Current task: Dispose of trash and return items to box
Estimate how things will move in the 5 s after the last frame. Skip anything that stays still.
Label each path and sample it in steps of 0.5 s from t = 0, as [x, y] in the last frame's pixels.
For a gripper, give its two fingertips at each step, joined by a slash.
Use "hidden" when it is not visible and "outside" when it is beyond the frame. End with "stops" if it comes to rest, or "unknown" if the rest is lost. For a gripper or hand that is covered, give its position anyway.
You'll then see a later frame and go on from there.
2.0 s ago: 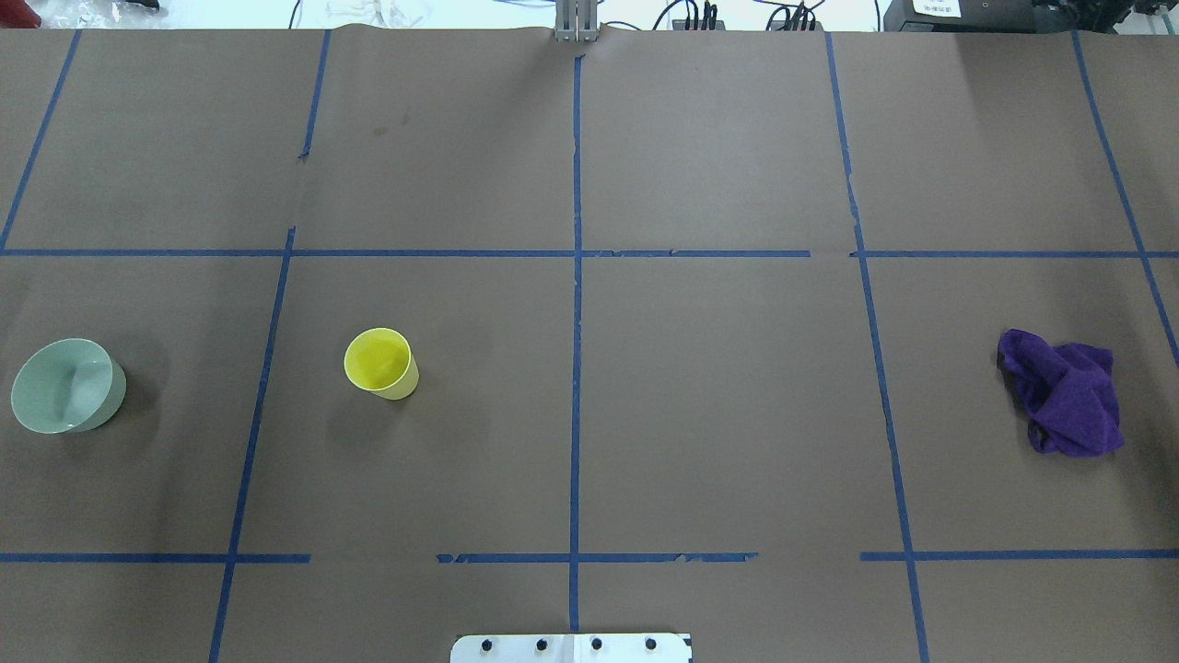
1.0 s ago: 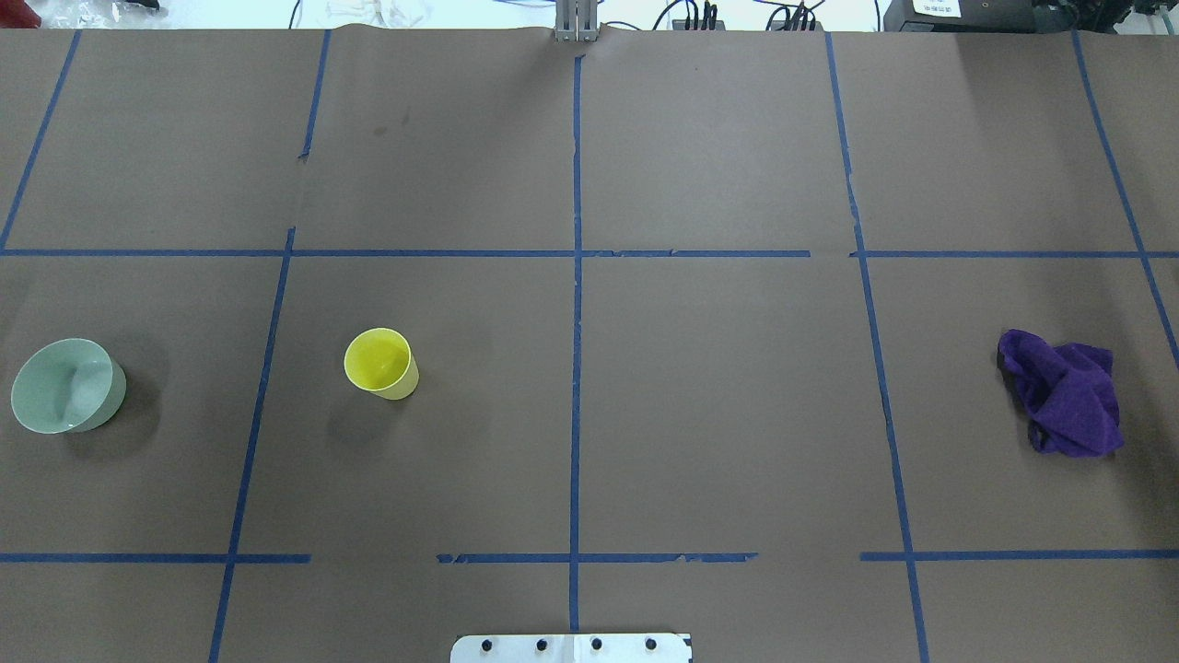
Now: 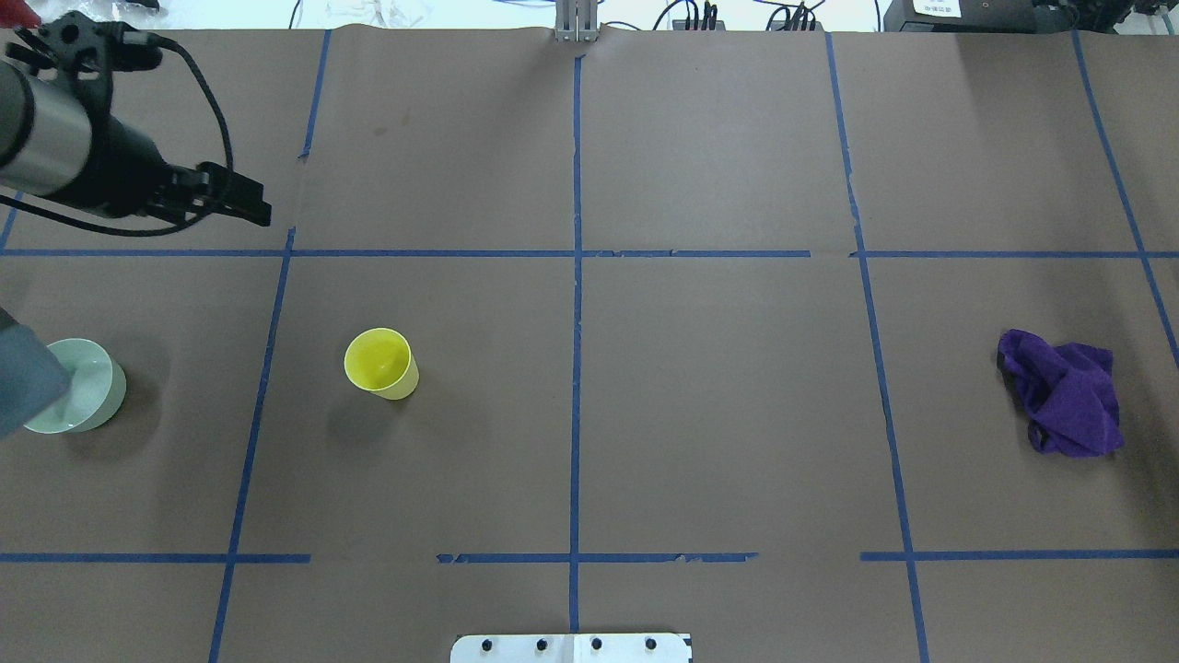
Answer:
yellow cup: [381, 363] [381, 363] [381, 363] [381, 363] [384, 365] [370, 336] [293, 243] [170, 170] [55, 101] [13, 77] hidden
left gripper: [269, 215]/[260, 195] [362, 301]/[363, 285] [381, 341]/[387, 325] [386, 361]/[388, 350] [385, 365]/[371, 369] [365, 328]/[349, 337] [279, 238]/[264, 248] [152, 169]/[136, 173] [39, 107]/[22, 107] outside outside
right gripper: outside outside outside outside outside outside outside outside [1038, 357]/[1048, 339] [1039, 396]/[1045, 378] [1066, 396]/[1068, 387]

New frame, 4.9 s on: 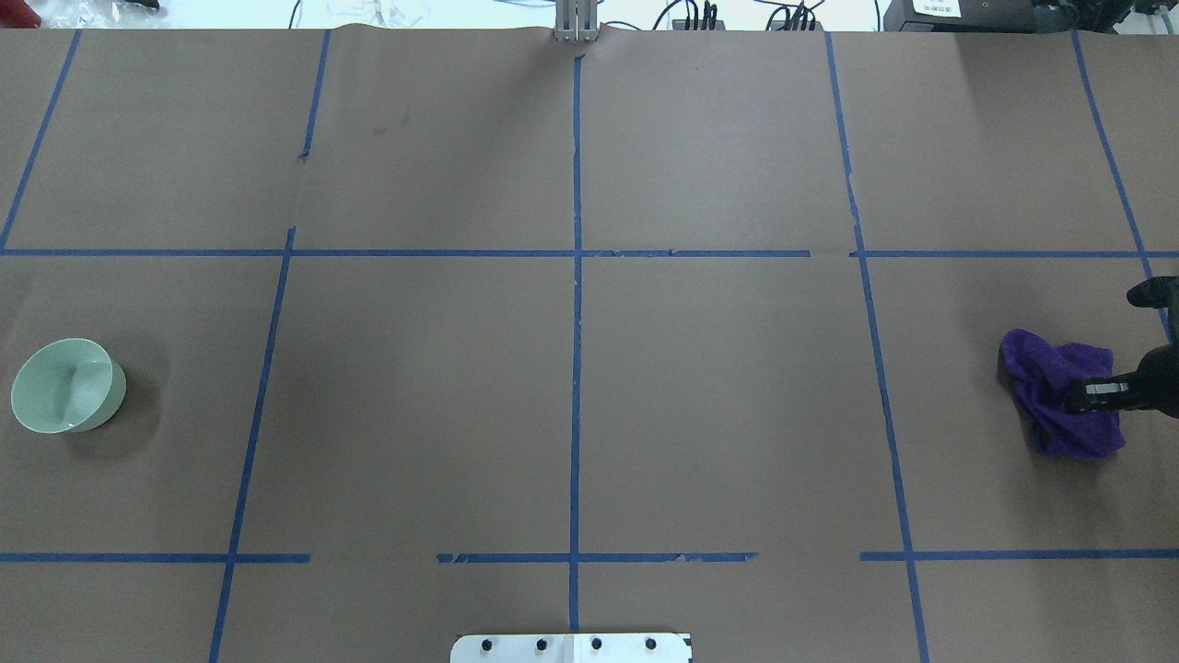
purple cloth: [1065, 394] [1051, 396] [1081, 364] [1118, 344] [1161, 312] hidden hidden hidden hidden hidden hidden
right gripper: [1063, 400]/[1065, 390] [1080, 381]/[1082, 374] [1120, 342]/[1122, 334] outside outside outside outside outside outside outside outside

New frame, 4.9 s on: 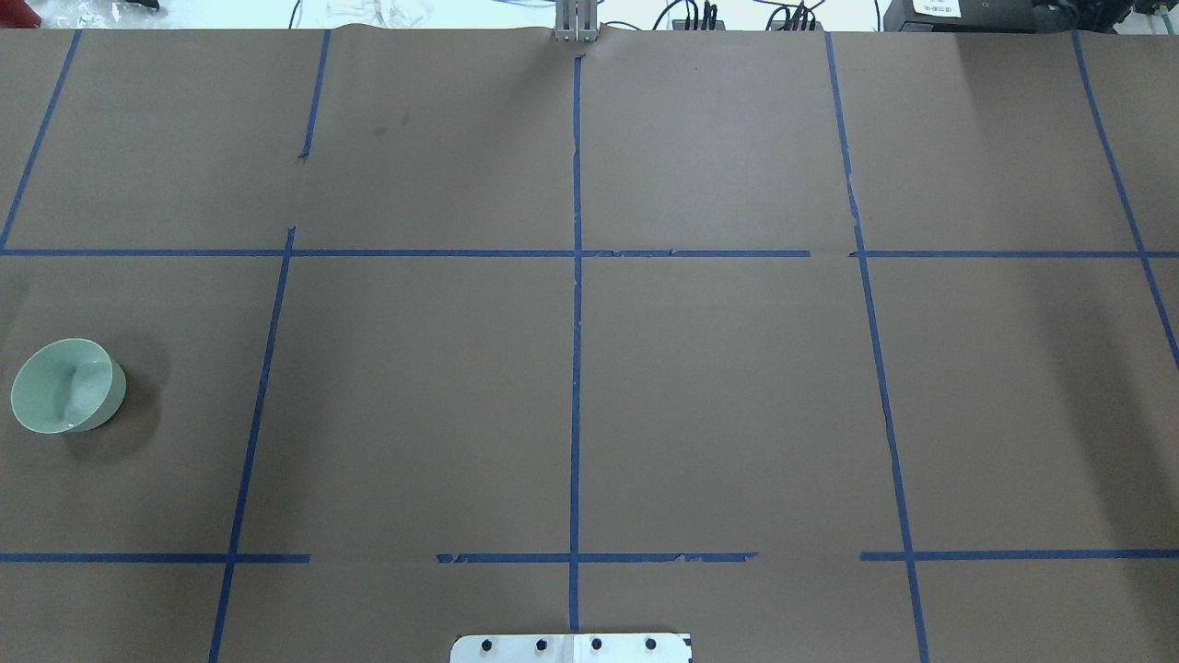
pale green bowl: [68, 385] [68, 385] [68, 385] [68, 385] [68, 385] [69, 387] [75, 407] [36, 409] [4, 387] hidden hidden
left gripper: outside outside outside outside [50, 378]/[29, 378] [61, 395]/[40, 395] [49, 405]/[36, 405] [9, 409]/[3, 409] outside outside outside

